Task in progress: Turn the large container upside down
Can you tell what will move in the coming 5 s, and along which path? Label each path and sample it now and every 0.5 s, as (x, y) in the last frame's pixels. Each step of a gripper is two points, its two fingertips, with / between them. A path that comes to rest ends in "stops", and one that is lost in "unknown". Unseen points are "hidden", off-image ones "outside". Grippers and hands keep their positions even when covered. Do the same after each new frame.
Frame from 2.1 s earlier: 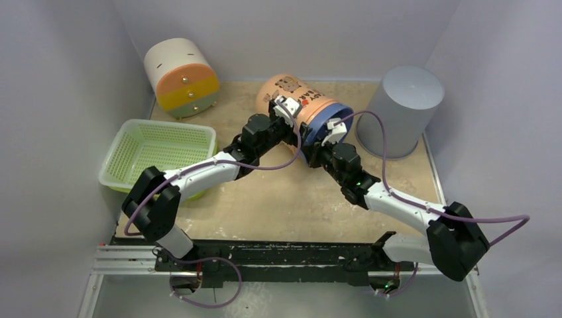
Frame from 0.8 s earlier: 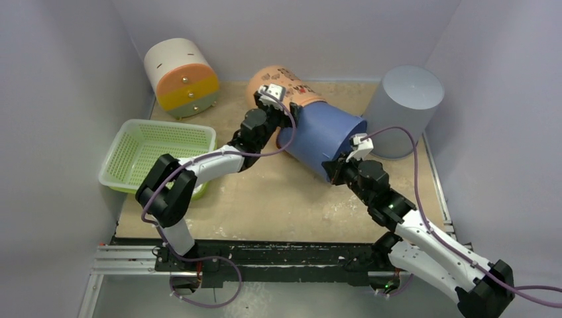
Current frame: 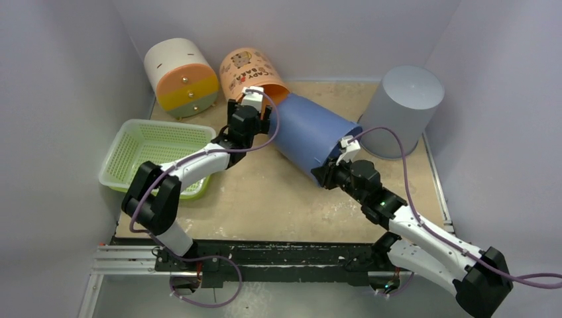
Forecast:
blue bucket: (314, 135) (316, 134) (276, 150) (256, 161) (276, 162) (290, 153) (268, 153) (260, 150) (288, 144) (306, 146) (322, 136)
orange printed bucket: (254, 84) (255, 85) (264, 83) (269, 84) stops
robot's left gripper: (240, 112)/(264, 117) (240, 120)/(264, 126) (209, 96)/(239, 99) (197, 95)/(228, 97) (202, 98)/(233, 101) (207, 102)/(236, 107) (201, 94)/(232, 98) (197, 90)/(228, 94) (200, 93)/(231, 97) (201, 95)/(232, 100) (205, 98)/(235, 103)
robot's right gripper: (311, 169)/(316, 168) (309, 167)/(310, 167) (293, 177)/(293, 177) (278, 188)/(278, 188) (299, 196)/(299, 195) (308, 187)/(308, 187) (280, 182)/(281, 181) (282, 173)/(282, 173) (299, 184)/(299, 184) (311, 194)/(312, 195) (313, 188)/(316, 190)

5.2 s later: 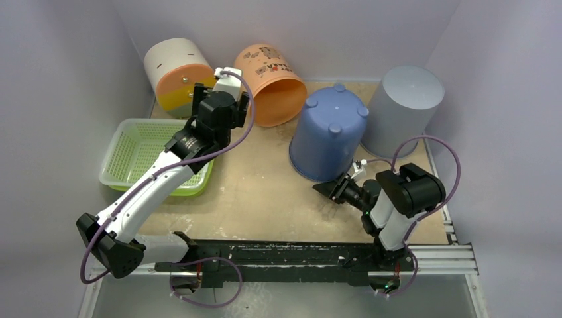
blue bucket: (328, 133) (322, 129) (323, 129) (323, 123) (324, 114) (324, 112) (332, 104) (342, 93) (347, 88) stops
grey bucket: (400, 112) (400, 112) (400, 112) (400, 112) (400, 112) (400, 112) (405, 111) (410, 110) stops
robot's left gripper: (206, 100)/(235, 105) (212, 102)/(240, 109) (216, 104)/(243, 111) (217, 107)/(244, 114) (220, 110)/(246, 118) (220, 110)/(247, 118) (218, 113)/(245, 121) (218, 116)/(244, 124) (217, 117)/(243, 125) (209, 94)/(239, 100) (206, 100)/(236, 107)
robot's right gripper: (314, 185)/(317, 187) (322, 157)/(328, 155) (312, 166)/(324, 162) (308, 156)/(330, 155) (317, 134)/(339, 141) (286, 145)/(307, 147) (280, 132)/(303, 133) (304, 112)/(328, 112) (299, 112)/(322, 109) (257, 107)/(280, 100) (245, 104)/(264, 102)

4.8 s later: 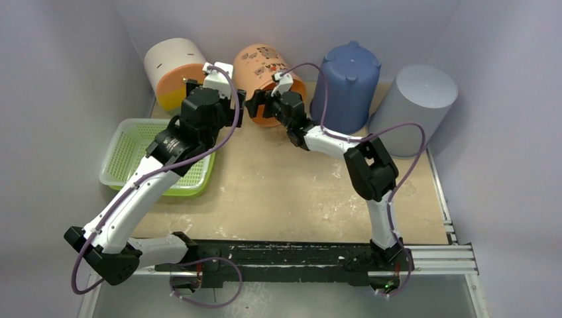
orange printed bucket: (269, 84) (269, 84) (268, 93) (279, 113) (281, 119) (280, 119) (279, 120) (279, 122) (277, 130) (276, 137) (275, 144)
robot's left gripper: (207, 97)/(237, 104) (205, 104)/(235, 110) (202, 105)/(233, 111) (201, 104)/(232, 111) (204, 105)/(234, 112) (205, 108)/(234, 115) (207, 113)/(236, 120) (208, 116)/(236, 123) (197, 99)/(228, 104) (194, 95)/(226, 100) (199, 97)/(230, 103)
robot's right gripper: (245, 103)/(266, 98) (250, 99)/(252, 99) (259, 114)/(260, 114) (277, 139)/(280, 139) (274, 149)/(282, 148) (261, 148)/(269, 147) (260, 142)/(269, 140) (264, 137)/(265, 137) (269, 156)/(270, 156) (270, 168)/(270, 168) (291, 183)/(291, 183)

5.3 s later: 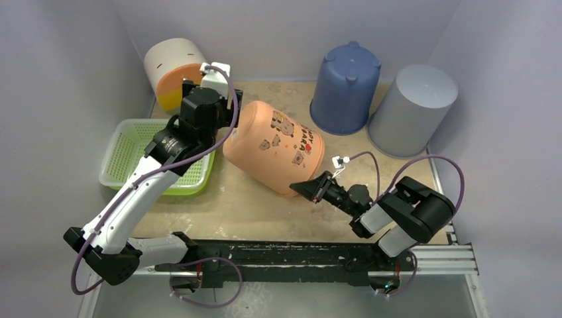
orange printed bucket: (274, 148) (303, 143) (318, 140) (321, 138) (321, 138) (326, 140) (350, 150) (374, 160) (393, 167) (399, 168) (400, 168)
robot's left gripper: (201, 99)/(231, 104) (202, 100)/(232, 106) (202, 102)/(232, 108) (202, 102)/(232, 108) (220, 111)/(247, 114) (244, 116)/(268, 114) (276, 125)/(298, 125) (311, 140)/(332, 144) (343, 150)/(361, 159) (316, 148)/(336, 161) (221, 124)/(244, 123)
robot's right gripper: (292, 186)/(293, 186) (304, 189)/(307, 191) (302, 183)/(312, 188) (292, 163)/(300, 156) (289, 133)/(311, 125) (305, 94)/(336, 87) (326, 78)/(361, 75) (332, 73)/(366, 71) (335, 72)/(369, 71) (336, 79)/(369, 77) (316, 109)/(344, 103)

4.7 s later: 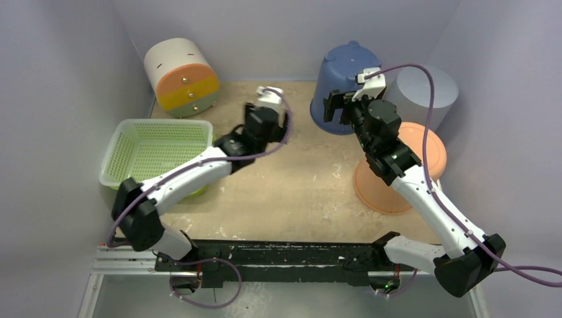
white perforated basket: (159, 155) (159, 155) (159, 155) (159, 155) (159, 155) (159, 155) (159, 155) (160, 160) (173, 157) (199, 131) (224, 105)
green tub: (161, 160) (161, 160) (161, 160) (161, 160) (161, 160) (161, 160) (161, 160) (163, 165) (167, 170) (171, 167) (175, 164)
robot's left gripper: (262, 122)/(286, 128) (199, 137)/(220, 134) (195, 139)/(213, 135) (199, 146)/(216, 143) (204, 147)/(216, 144) (202, 146)/(218, 142) (201, 144)/(213, 141) (209, 138)/(211, 137) (202, 126)/(205, 125) (203, 83)/(206, 82) (209, 61)/(212, 60)
robot's right gripper: (325, 97)/(356, 93) (312, 118)/(339, 111) (310, 125)/(336, 118) (311, 129)/(336, 122) (311, 131)/(336, 124) (309, 133)/(334, 126) (309, 133)/(333, 126) (309, 137)/(333, 130) (311, 136)/(336, 129) (328, 116)/(355, 114) (355, 91)/(385, 95)

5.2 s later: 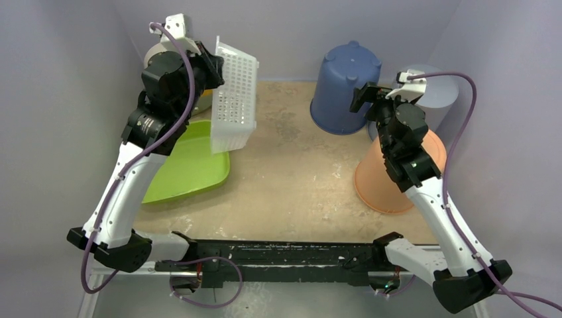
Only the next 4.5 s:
white perforated basket: (234, 96) (255, 120) (277, 146) (291, 163) (296, 167) (300, 170) stops
robot's left gripper: (220, 58)/(223, 58) (259, 84)/(260, 84) (257, 118)/(258, 117) (244, 140)/(245, 139) (245, 144)/(246, 143) (244, 147)/(249, 145) (219, 138)/(228, 135) (212, 147)/(221, 145) (209, 141)/(225, 136) (221, 146)/(228, 144)
robot's right gripper: (357, 87)/(388, 92) (368, 78)/(400, 85) (373, 75)/(405, 82) (360, 85)/(390, 90) (358, 88)/(388, 92) (358, 90)/(387, 94) (355, 95)/(384, 98) (353, 102)/(381, 105) stops

